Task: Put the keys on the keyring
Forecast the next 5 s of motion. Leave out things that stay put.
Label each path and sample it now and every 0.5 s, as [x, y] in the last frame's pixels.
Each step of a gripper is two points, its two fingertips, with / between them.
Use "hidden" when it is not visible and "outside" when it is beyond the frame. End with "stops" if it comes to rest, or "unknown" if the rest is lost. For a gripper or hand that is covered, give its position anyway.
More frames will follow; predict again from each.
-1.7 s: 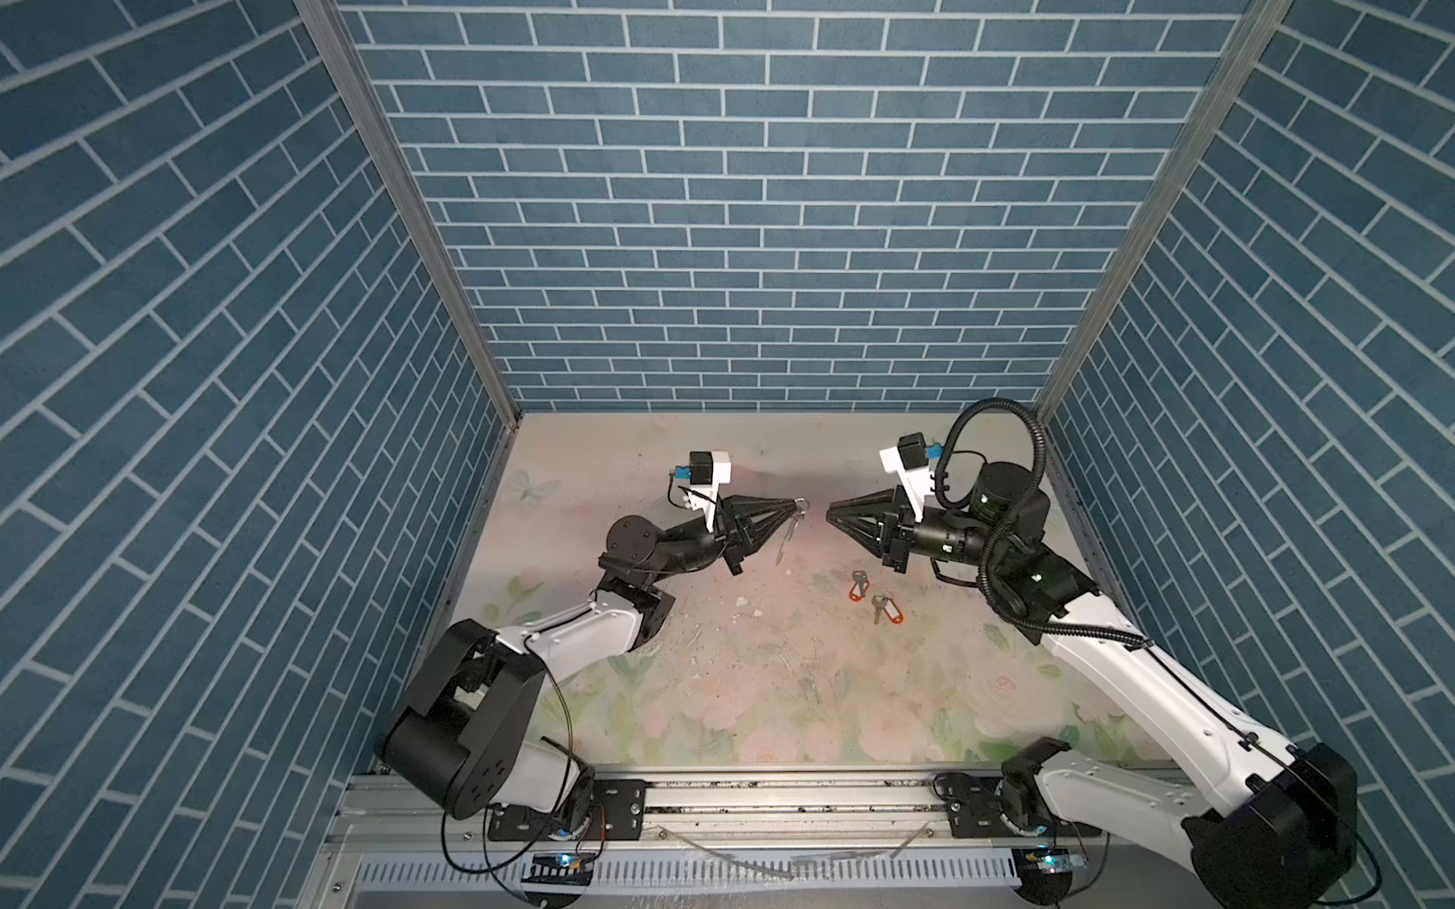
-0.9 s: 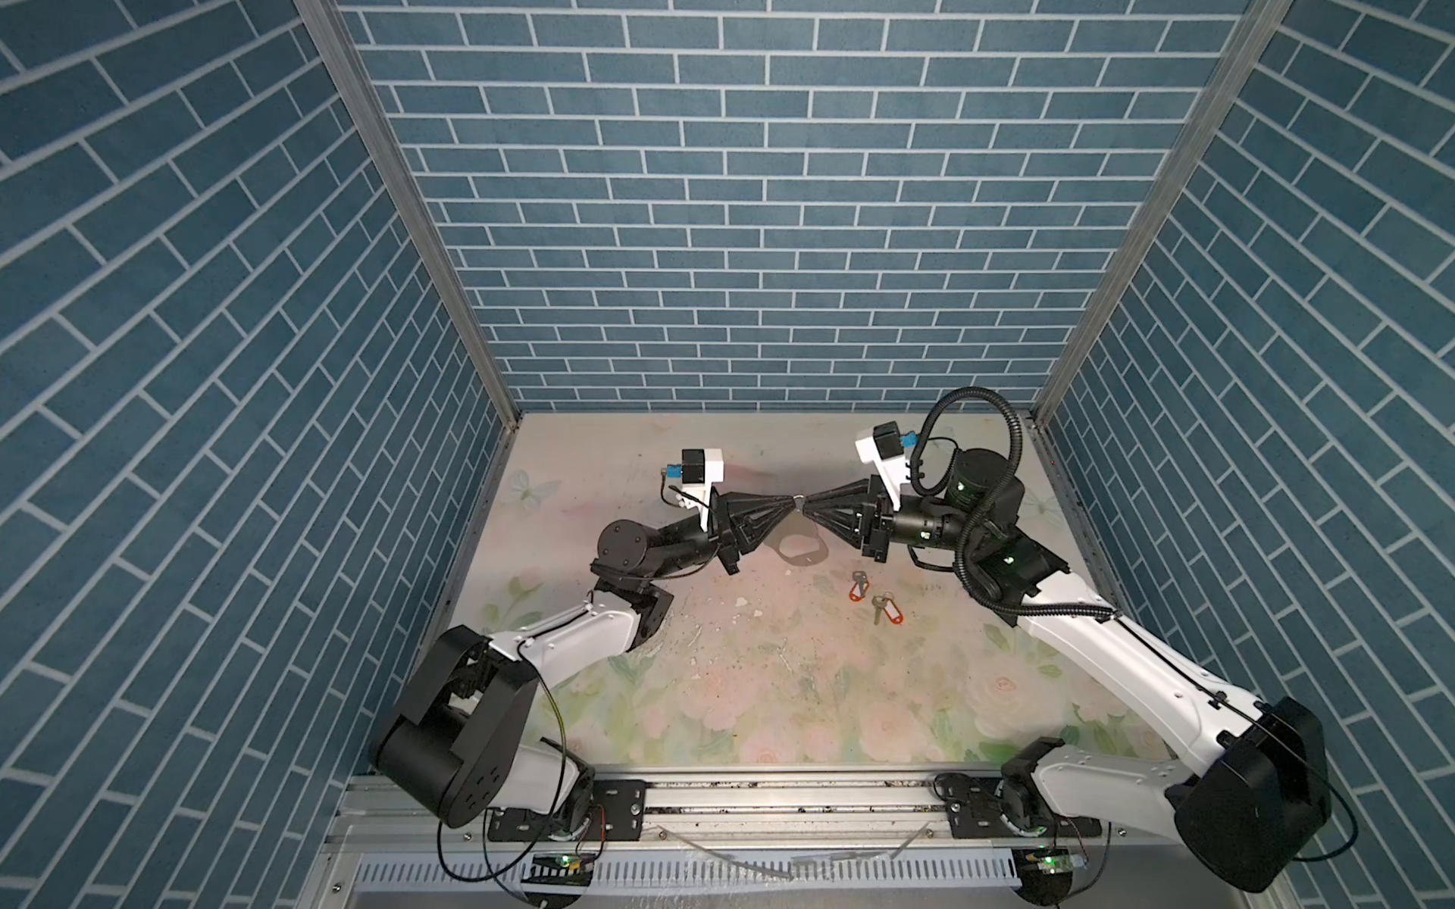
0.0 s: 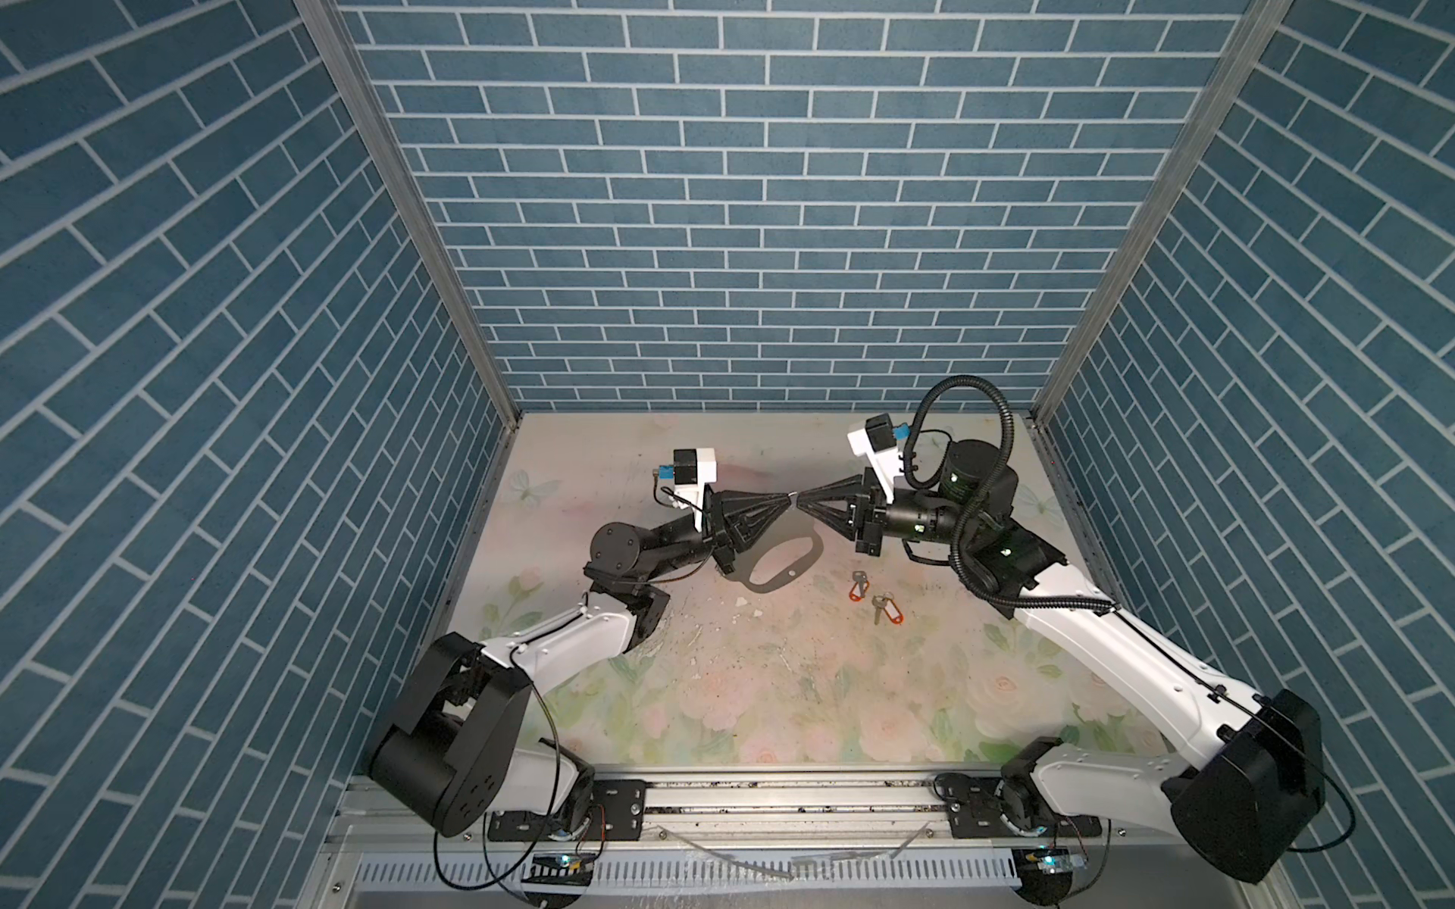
flat metal loop with keyrings: [780, 552] [784, 562] [789, 572] [793, 582] [790, 598] [788, 610] [795, 604] stops
robot's left gripper: [788, 500]/[788, 500] [787, 501]/[787, 501] [776, 490]/[776, 490] [790, 554]/[790, 554] [787, 568]/[787, 568] [792, 573]/[792, 573] [795, 568]/[795, 568] stops
robot's right gripper: [797, 502]/[798, 500] [800, 518]/[804, 508] [812, 521]/[819, 512] [807, 541]/[810, 533] [809, 569]/[810, 561] [802, 565]/[801, 558] stops

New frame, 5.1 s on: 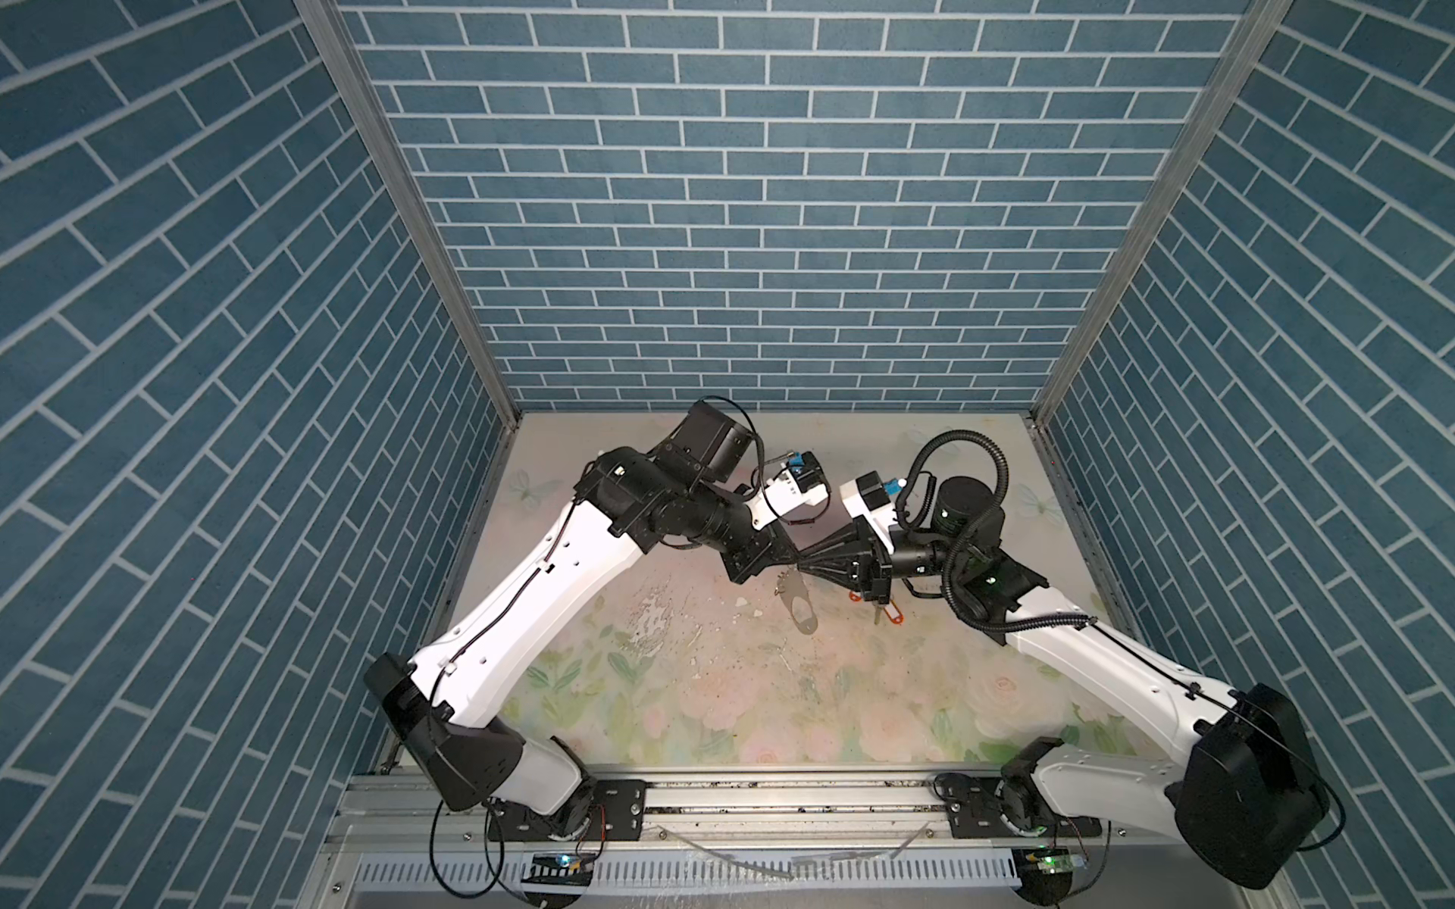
flat metal loop with keyrings: [796, 600] [791, 602] [787, 582] [785, 543] [796, 541] [793, 542] [789, 556] [784, 570] stops
robot's left gripper: [798, 558]/[798, 558] [798, 558]/[798, 559] [779, 531]/[785, 542] [765, 507]/[774, 516] [784, 479]/[794, 491] [796, 482]/[797, 483] [792, 481]/[793, 482] [792, 510]/[792, 510] [795, 532]/[795, 532] stops
robot's right gripper: [798, 564]/[797, 559] [797, 564]/[797, 564] [797, 547]/[797, 547] [793, 509]/[793, 509] [797, 494]/[797, 494] [795, 492]/[795, 492] [793, 503]/[791, 496] [802, 542]/[803, 530] [796, 547]/[796, 539] stops

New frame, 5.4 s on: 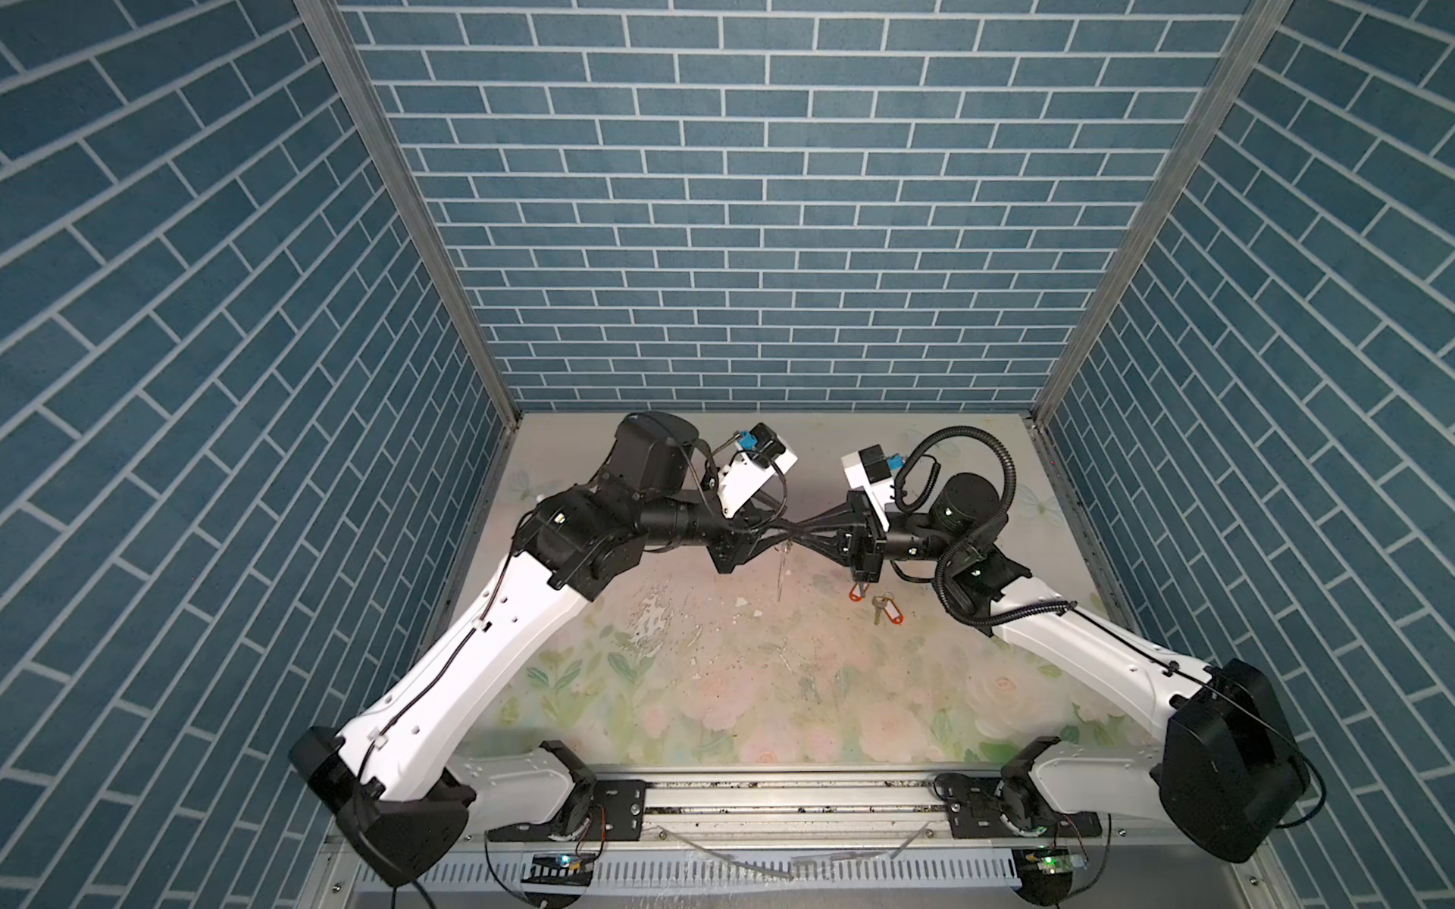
robot's left gripper: [786, 511]/[797, 529] [766, 522]/[774, 533] [782, 501]/[789, 512] [789, 503]/[789, 503] [775, 508]/[776, 509] [778, 520]/[778, 521] [784, 537]/[784, 537] [794, 539]/[794, 539] [793, 534]/[796, 539] [774, 534]/[781, 544] [778, 519]/[787, 533]

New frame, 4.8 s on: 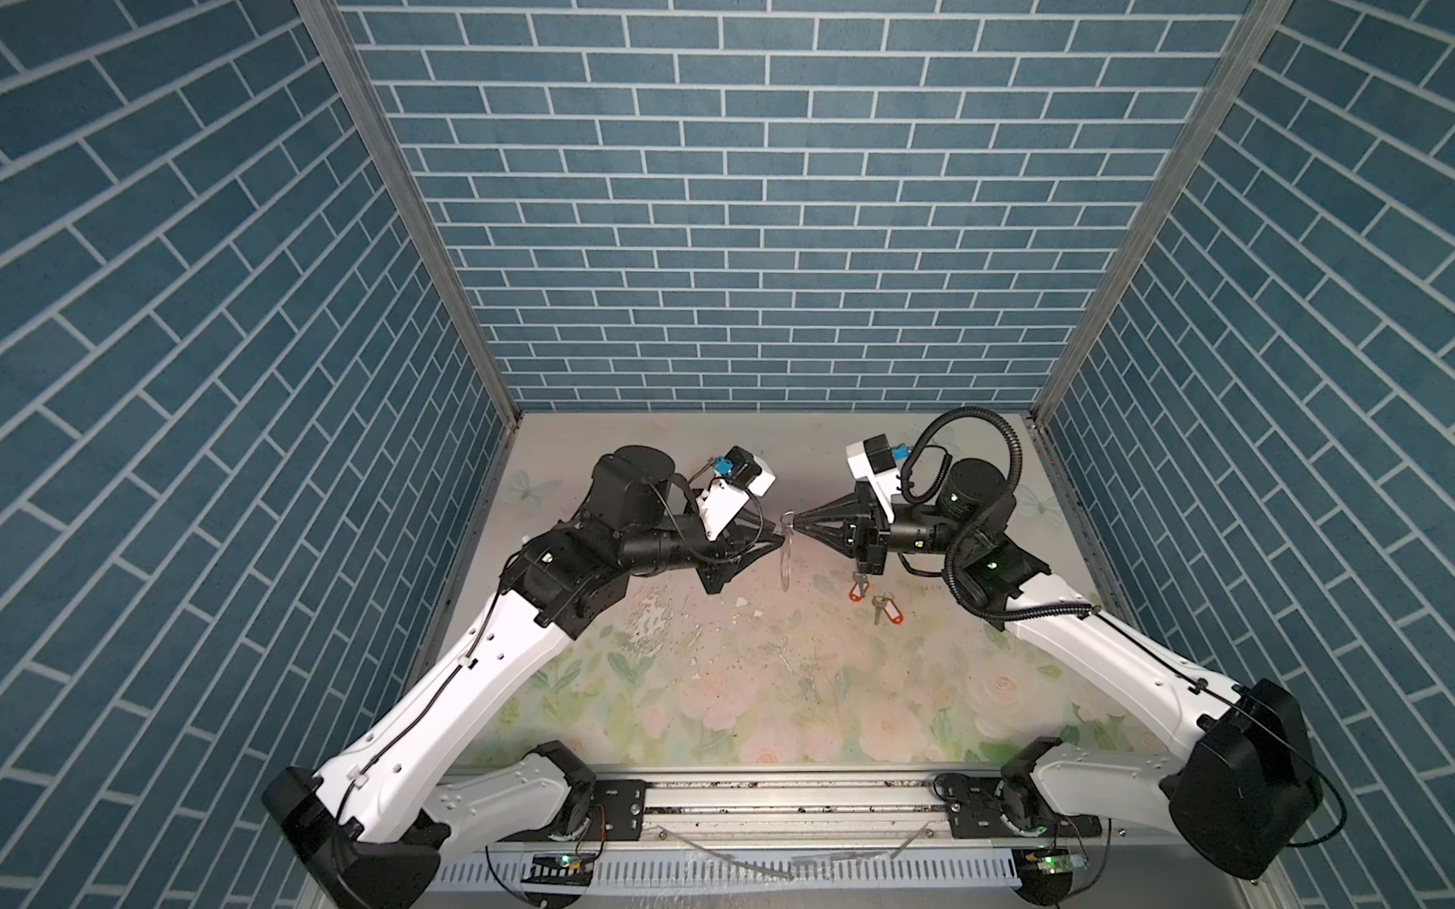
flat metal loop with keyrings: [787, 554] [785, 553] [778, 552] [768, 551] [763, 559] [768, 582] stops
robot's left gripper: [776, 528]/[783, 540] [781, 514]/[789, 526] [786, 515]/[787, 516] [763, 507]/[763, 507] [750, 510]/[750, 510] [758, 545]/[758, 545] stops
robot's right gripper: [795, 522]/[795, 522] [791, 523]/[791, 523] [790, 520]/[790, 520] [798, 519]/[800, 514] [850, 533]/[858, 531] [884, 592]/[899, 593] [882, 599]/[899, 602] [862, 590]/[876, 592] [871, 596]/[880, 597] [872, 595]/[873, 595] [878, 585]/[878, 585]

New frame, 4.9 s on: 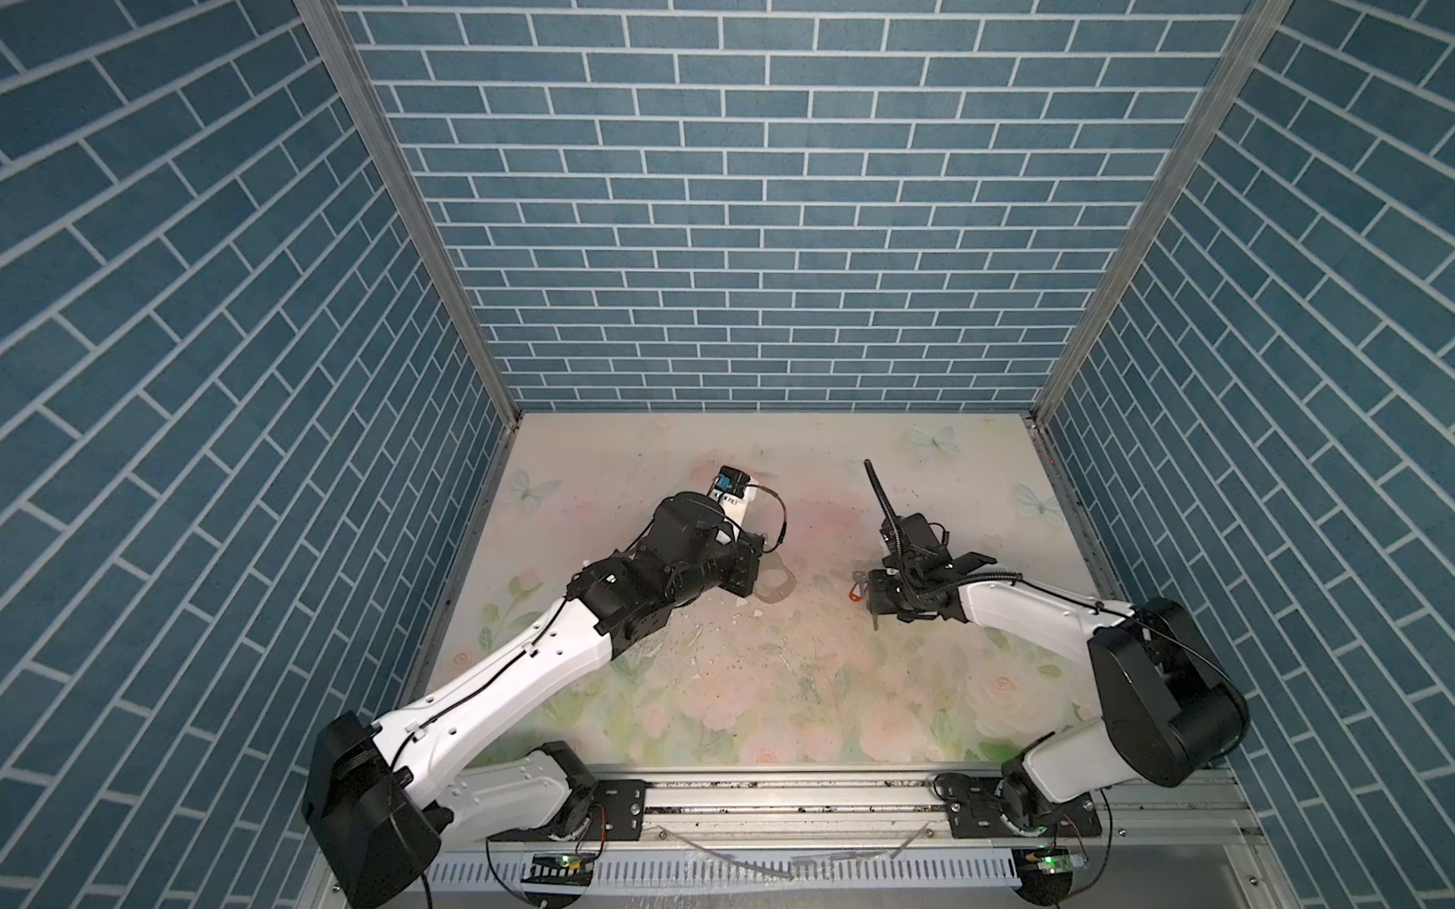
flat metal loop with keyrings: [771, 577] [778, 577] [811, 580] [816, 584] stops
key with red tag: [880, 611] [859, 573] [828, 566] [824, 565] [825, 564] [823, 563] [821, 562] [822, 561] [825, 561] [831, 566] [833, 572]
robot's left gripper: [762, 541]/[762, 541] [774, 541]/[774, 541] [811, 551]/[811, 551] [811, 551]/[811, 551] [817, 557]/[817, 557] [814, 556]/[814, 556] [815, 553]/[815, 554] [810, 555]/[810, 555] [816, 553]/[816, 553] stops
robot's right gripper: [878, 594]/[878, 594] [861, 555]/[861, 555] [832, 551]/[832, 551] [826, 552]/[826, 552] [824, 545]/[824, 545] [826, 551]/[826, 551] [825, 549]/[825, 549] [824, 548]/[824, 548] [821, 552]/[823, 549] [836, 543]/[841, 533] [840, 541]/[841, 538]

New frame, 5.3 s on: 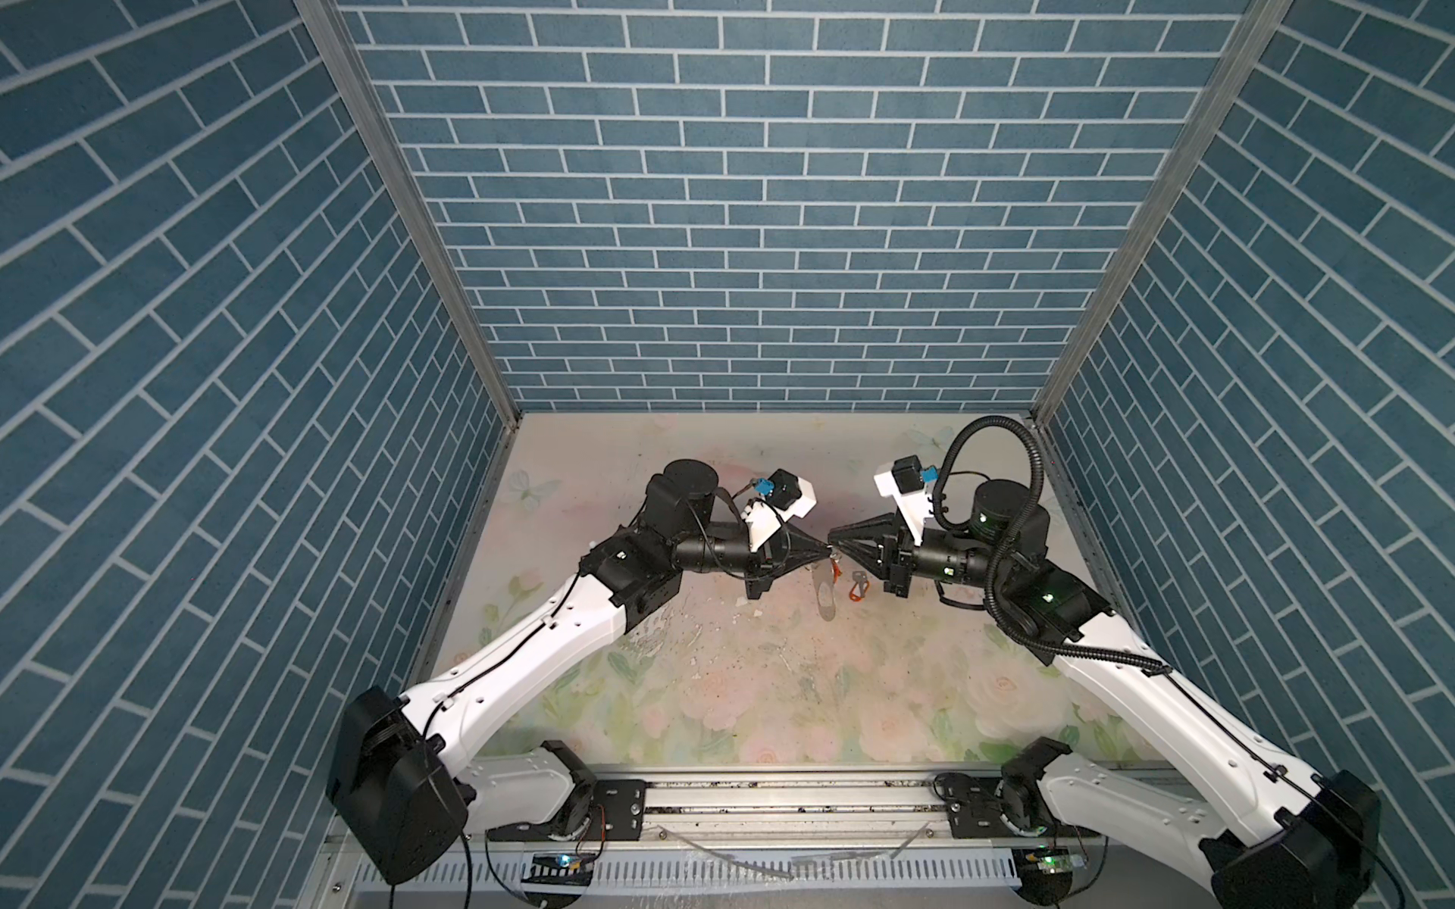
flat metal loop with keyrings: [823, 586] [816, 579] [787, 571] [825, 573] [815, 579] [806, 579] [809, 583] stops
robot's right gripper: [829, 538]/[830, 536] [818, 534]/[820, 533] [804, 542]/[804, 542] [831, 540]/[833, 539] [857, 524]/[864, 519] [827, 557]/[831, 549] stops

